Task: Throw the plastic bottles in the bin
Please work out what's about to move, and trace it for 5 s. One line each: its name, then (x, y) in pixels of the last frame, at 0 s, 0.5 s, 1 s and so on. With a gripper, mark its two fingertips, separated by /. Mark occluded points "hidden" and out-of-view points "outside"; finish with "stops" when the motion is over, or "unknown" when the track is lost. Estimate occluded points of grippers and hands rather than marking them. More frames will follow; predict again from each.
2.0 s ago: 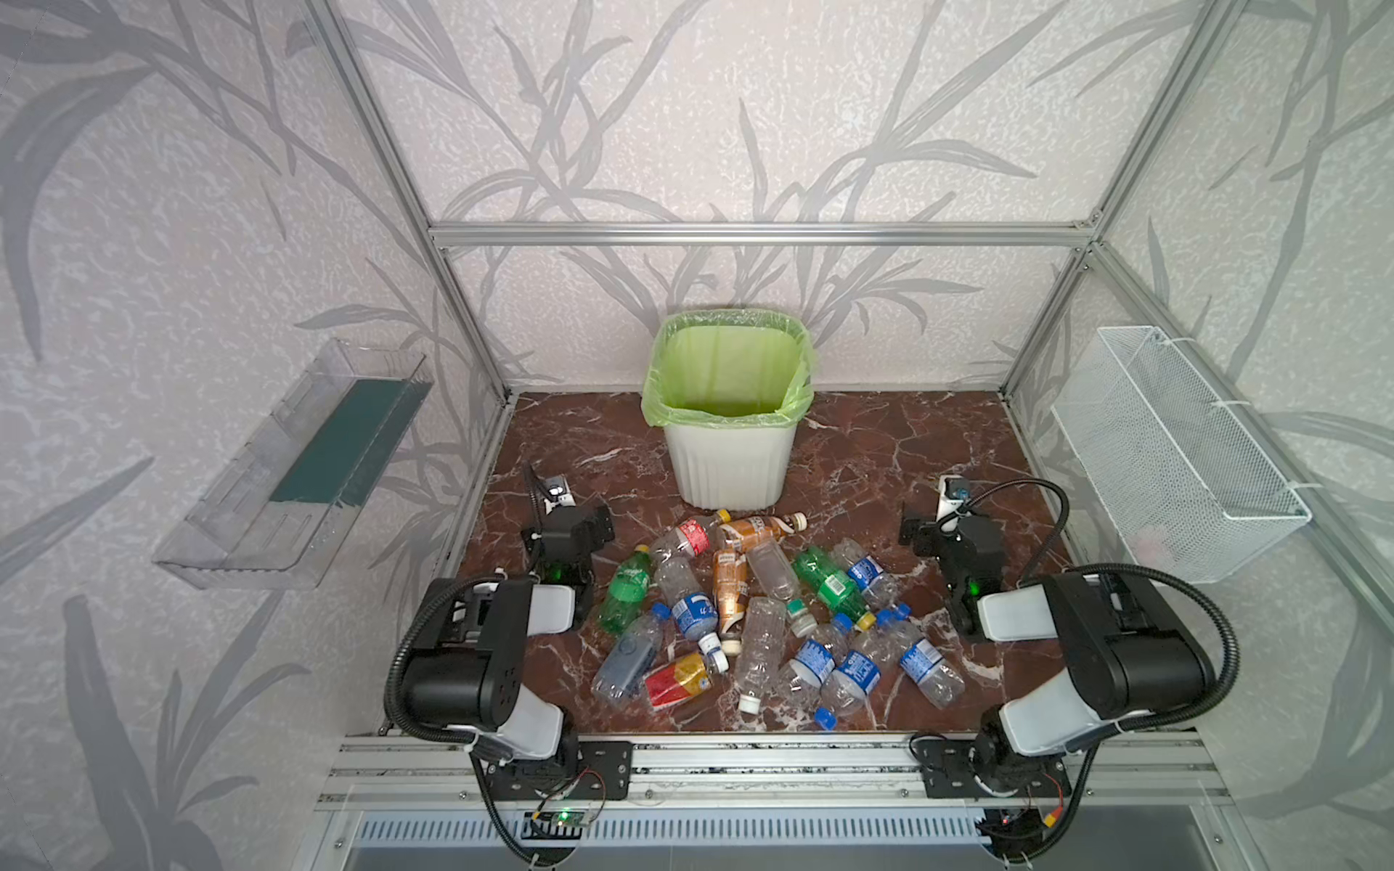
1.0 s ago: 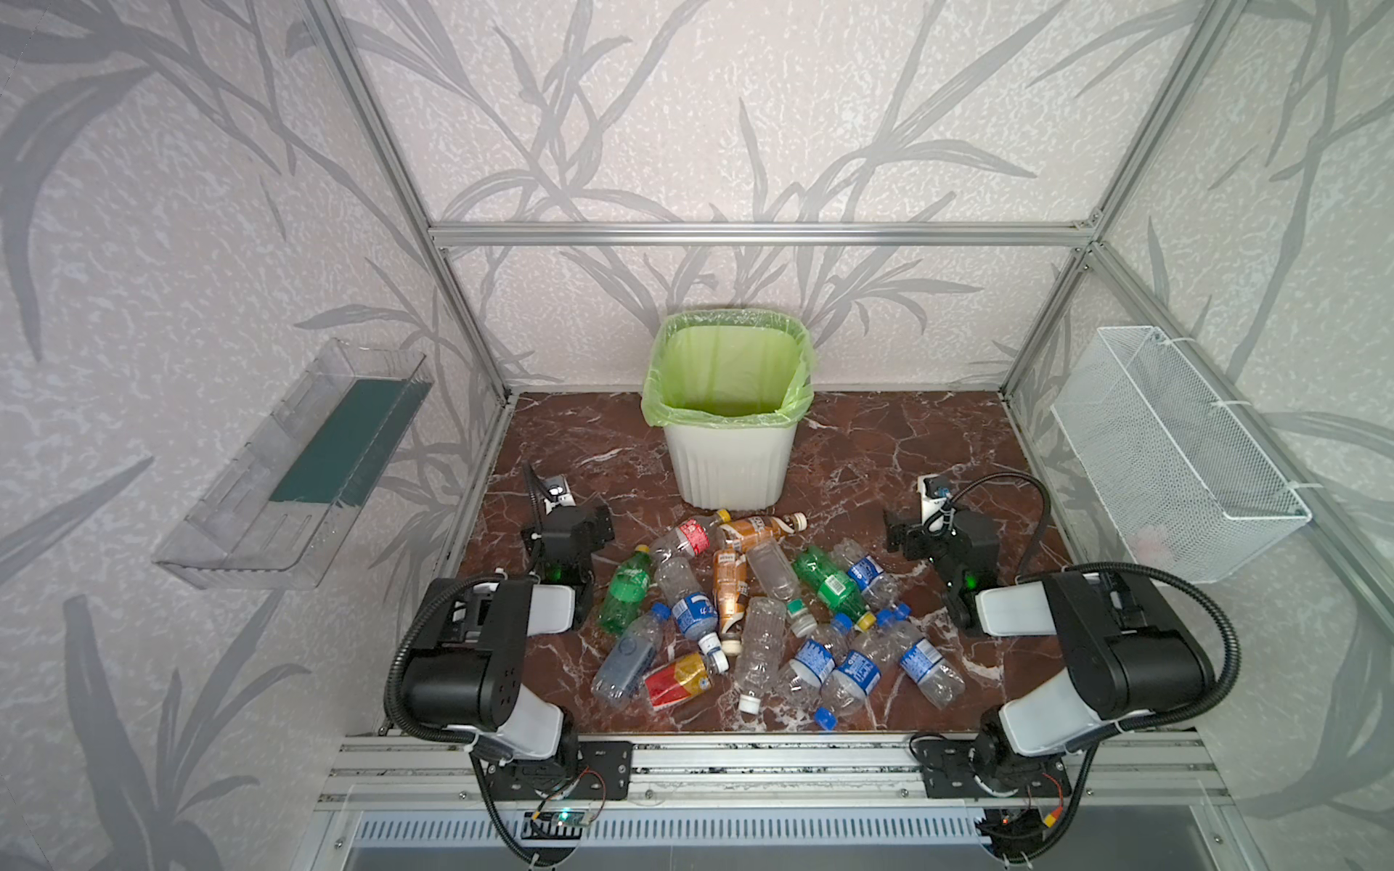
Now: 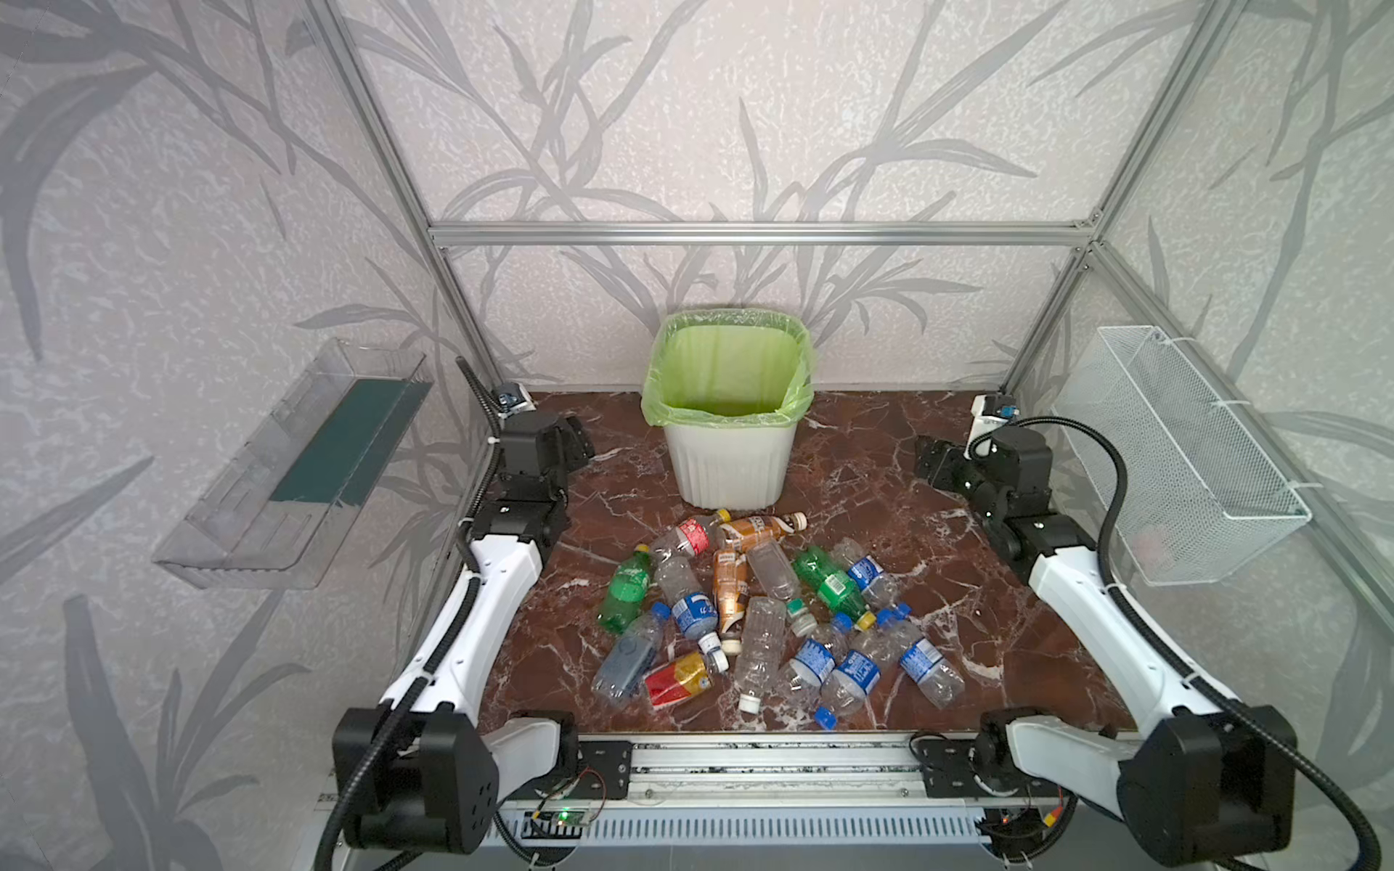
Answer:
blue-label water bottle: (924, 662) (924, 662) (924, 662) (924, 662) (928, 664) (932, 650) (922, 593) (843, 416) (749, 404) hidden hidden
robot's left gripper: (527, 441)/(571, 422) (577, 544)/(623, 530) (574, 565)/(620, 549) (579, 566)/(625, 550) (579, 565)/(626, 549) (580, 564)/(627, 548) (584, 563)/(630, 547) (587, 554)/(632, 537) (578, 548)/(625, 530) (591, 585)/(633, 565) (595, 595)/(639, 575)
robot's right gripper: (915, 438)/(956, 446) (895, 577)/(939, 585) (905, 628)/(955, 640) (895, 641)/(953, 652) (900, 648)/(945, 655) (914, 639)/(942, 645) (913, 589)/(936, 599) (833, 345)/(855, 355) (836, 370)/(879, 385) (857, 526)/(900, 541) (856, 536)/(896, 552)

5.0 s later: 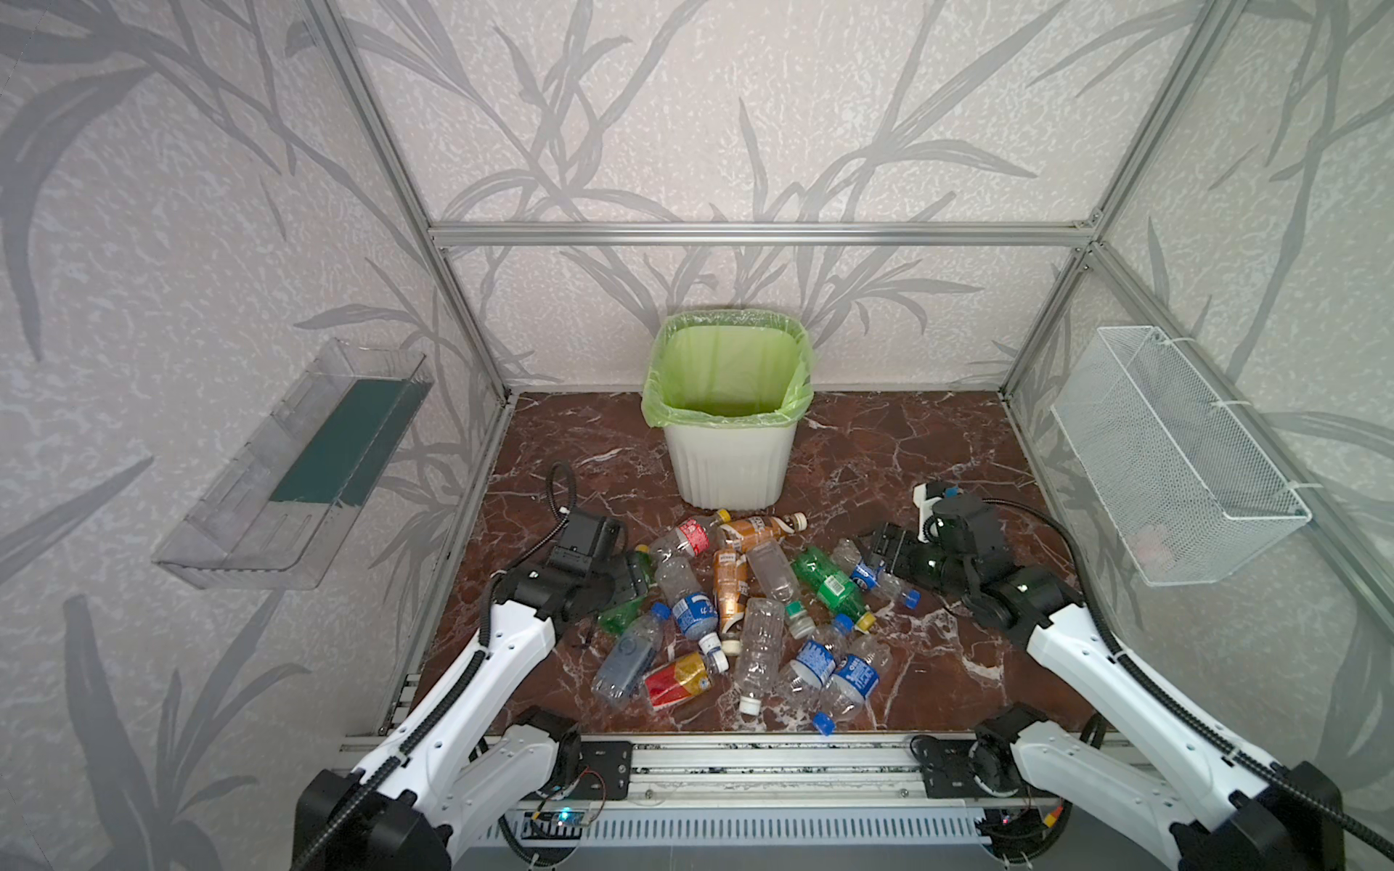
green soda bottle: (625, 590) (625, 590) (625, 590) (625, 590) (620, 590) (608, 575) (620, 490) (709, 305) (749, 401) hidden hidden
robot's left gripper: (594, 596)/(639, 576) (596, 601)/(642, 584) (600, 609)/(643, 594) (594, 616)/(635, 600) (593, 612)/(626, 597) (588, 602)/(617, 586) (609, 526)/(635, 514) (649, 349)/(700, 326) (577, 496)/(629, 477) (586, 544)/(635, 521) (590, 556)/(638, 532)
robot's right gripper: (855, 537)/(895, 553) (845, 546)/(882, 561) (844, 548)/(881, 563) (843, 547)/(879, 562) (840, 547)/(876, 562) (832, 550)/(868, 563) (834, 547)/(871, 561) (855, 536)/(892, 550) (851, 556)/(890, 569) (856, 566)/(895, 582) (858, 624)/(897, 649)

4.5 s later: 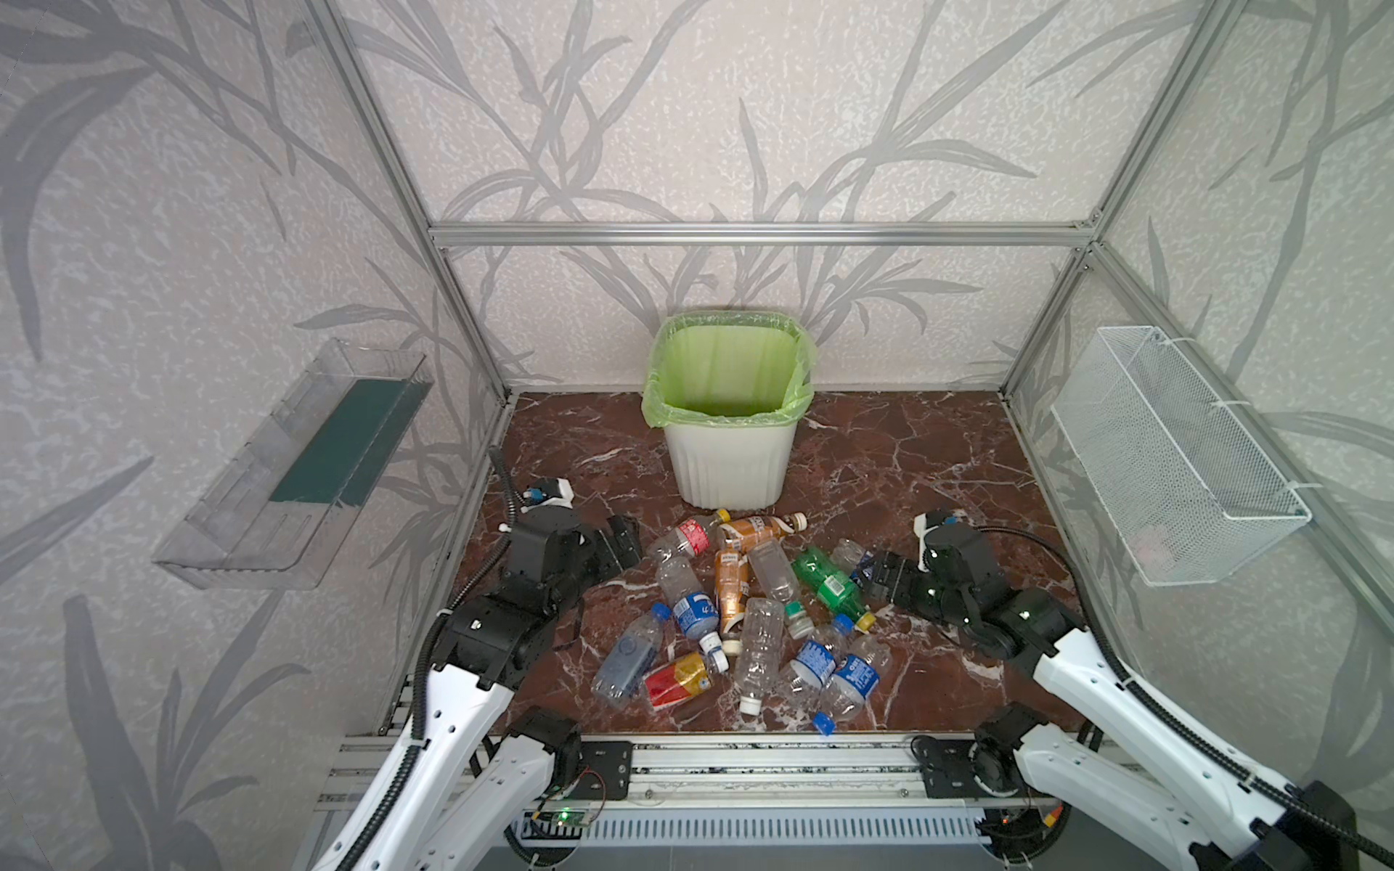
blue-label water bottle: (854, 679) (852, 683) (850, 687) (850, 689) (852, 681) (848, 618) (830, 486) (778, 331) hidden hidden hidden
robot's left gripper: (586, 545)/(636, 523) (590, 556)/(638, 532) (590, 559)/(638, 534) (588, 560)/(636, 536) (586, 560)/(634, 536) (585, 564)/(634, 539) (583, 568)/(632, 543) (576, 541)/(625, 515) (583, 574)/(631, 549) (595, 608)/(636, 581) (604, 645)/(653, 617)
robot's right gripper: (858, 569)/(897, 585) (857, 628)/(896, 653) (839, 662)/(878, 687) (840, 666)/(873, 691) (849, 656)/(872, 675) (846, 611)/(871, 619) (818, 462)/(847, 463) (779, 330)/(836, 334) (852, 525)/(899, 532) (840, 551)/(882, 564) (840, 556)/(881, 569)

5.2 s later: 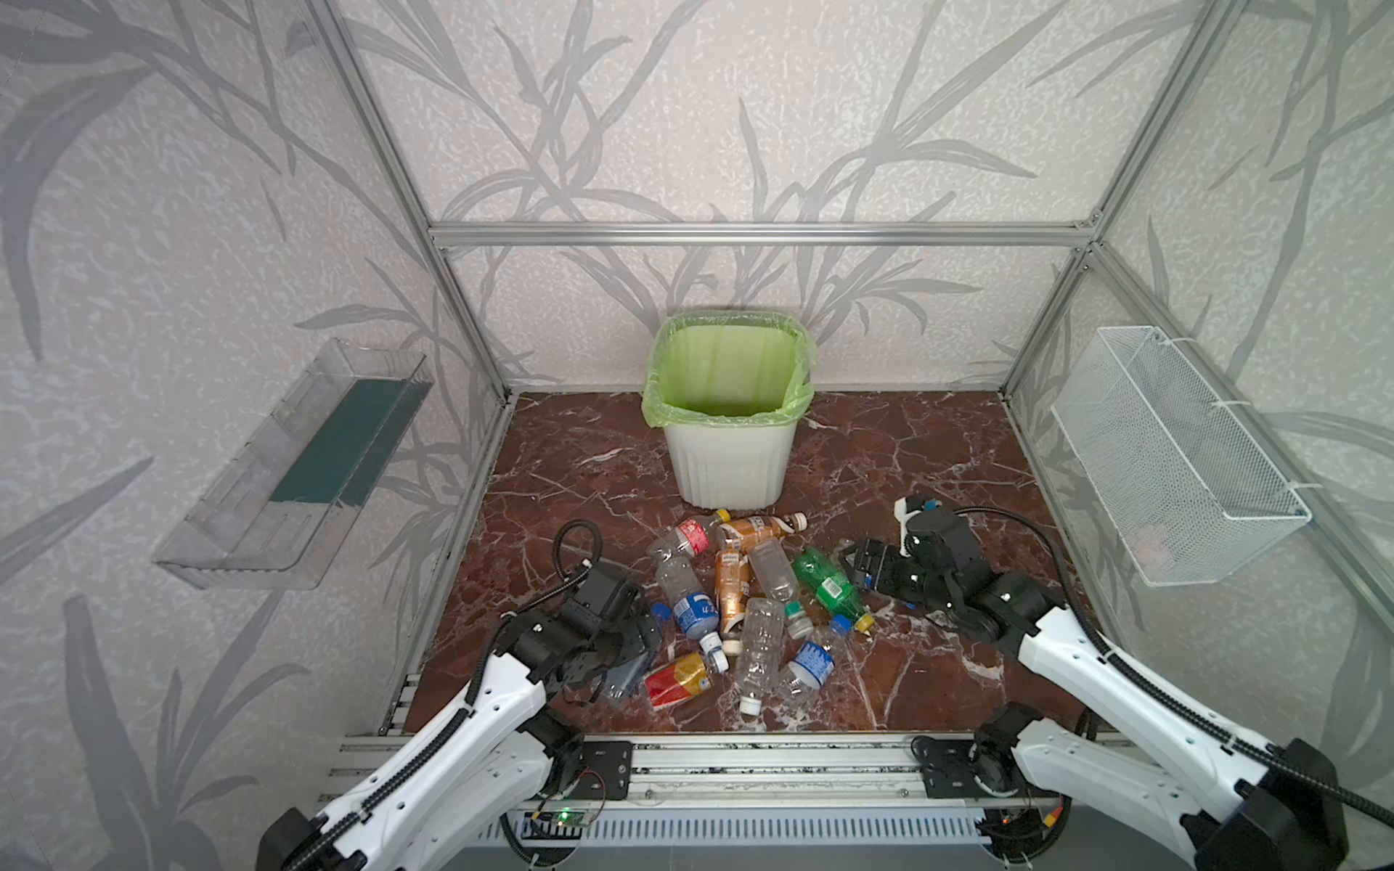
bluish clear bottle with blue cap: (632, 655) (632, 657) (631, 657) (628, 656) (621, 651) (612, 642) (619, 571) (709, 444) (718, 396) hidden hidden
robot's left gripper: (603, 660)/(655, 629) (604, 670)/(659, 642) (603, 676)/(653, 651) (599, 664)/(633, 645) (595, 660)/(624, 642) (590, 652)/(618, 632) (602, 604)/(627, 588) (647, 325)/(698, 304) (545, 496)/(602, 470) (583, 574)/(629, 547) (596, 583)/(638, 554)
robot's right gripper: (841, 555)/(882, 568) (842, 559)/(883, 573) (841, 560)/(883, 573) (840, 559)/(880, 571) (840, 559)/(880, 571) (840, 559)/(880, 571) (841, 560)/(881, 573) (849, 553)/(888, 566) (858, 559)/(899, 573) (857, 567)/(897, 581) (856, 589)/(893, 608)

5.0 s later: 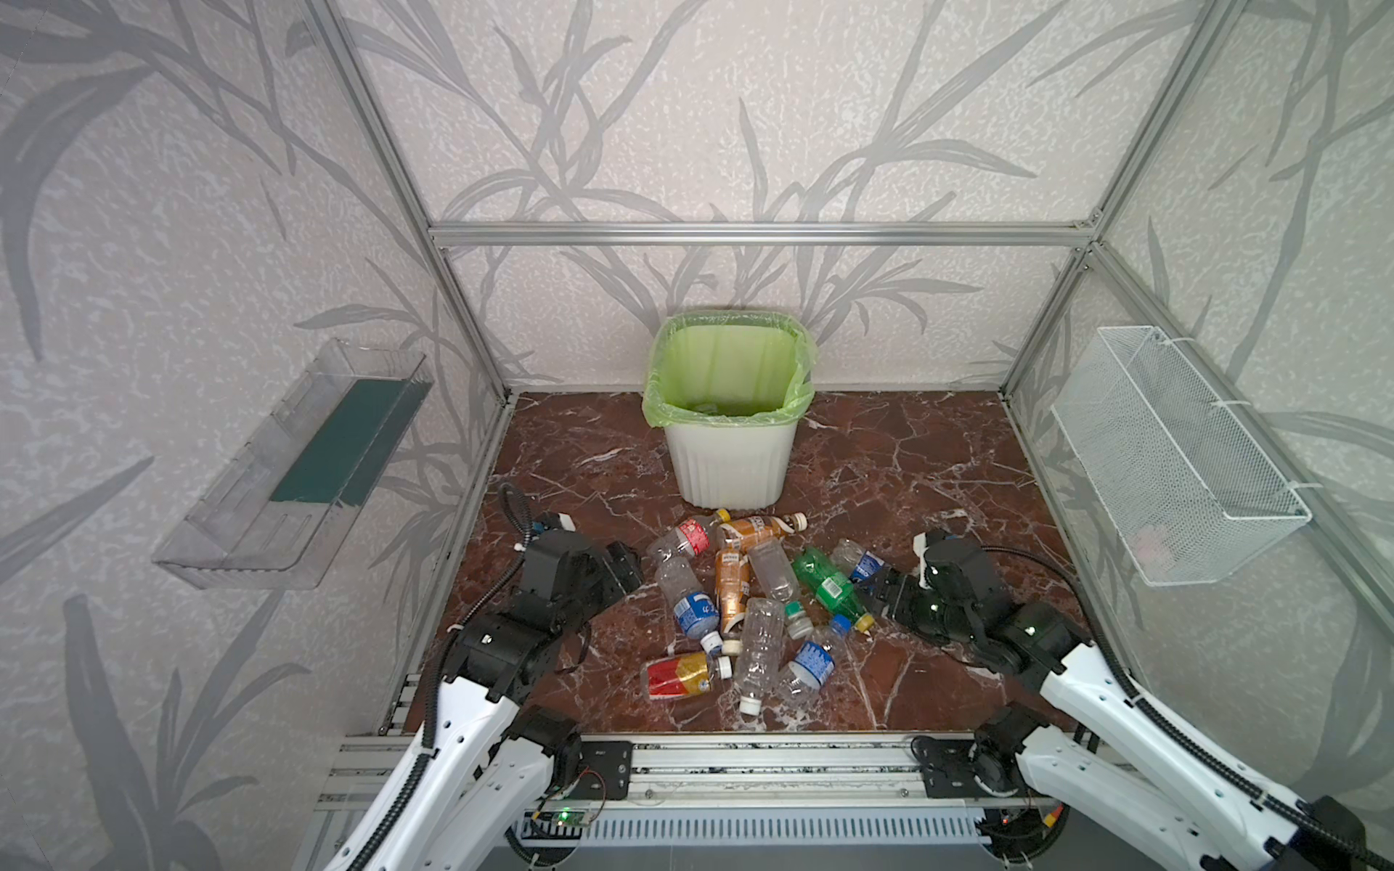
blue-label water bottle: (812, 662) (812, 662) (812, 664) (811, 667) (816, 668) (824, 659) (829, 635) (815, 500) (778, 410) hidden hidden
robot's left gripper: (596, 583)/(638, 554) (600, 585)/(641, 557) (600, 587)/(641, 558) (600, 589)/(641, 561) (601, 591)/(641, 562) (602, 591)/(643, 563) (603, 592)/(643, 563) (602, 591)/(642, 561) (599, 561)/(639, 531) (599, 581)/(640, 551) (629, 609)/(669, 590)
robot's right gripper: (856, 589)/(893, 608) (826, 640)/(864, 663) (806, 639)/(843, 662) (798, 642)/(832, 663) (804, 650)/(829, 664) (814, 648)/(838, 658) (809, 624)/(834, 627) (800, 557)/(825, 554) (742, 342)/(797, 343) (868, 532)/(917, 533) (845, 581)/(887, 589)

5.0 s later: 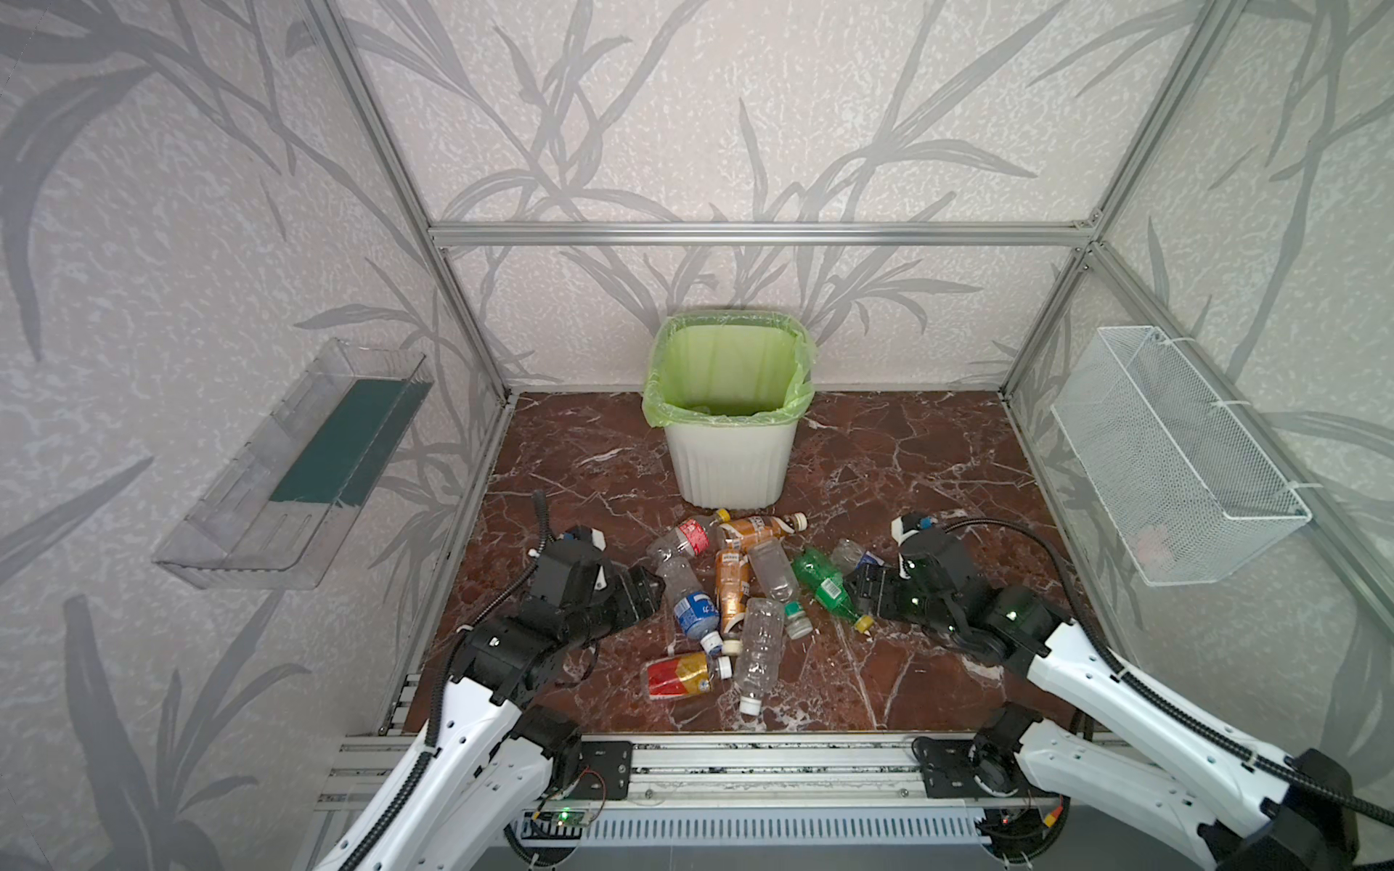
clear bottle with white cap: (758, 653) (758, 653) (758, 653) (758, 653) (758, 653) (758, 653) (725, 644) (676, 633) (702, 480) (730, 366) hidden
robot's left gripper: (626, 606)/(666, 586) (663, 636)/(708, 631) (725, 643)/(769, 647) (745, 635)/(790, 642) (743, 641)/(788, 650) (746, 644)/(780, 651) (725, 632)/(757, 635) (654, 627)/(686, 624) (663, 411)/(707, 406) (638, 392)/(700, 380) (609, 539)/(662, 527)

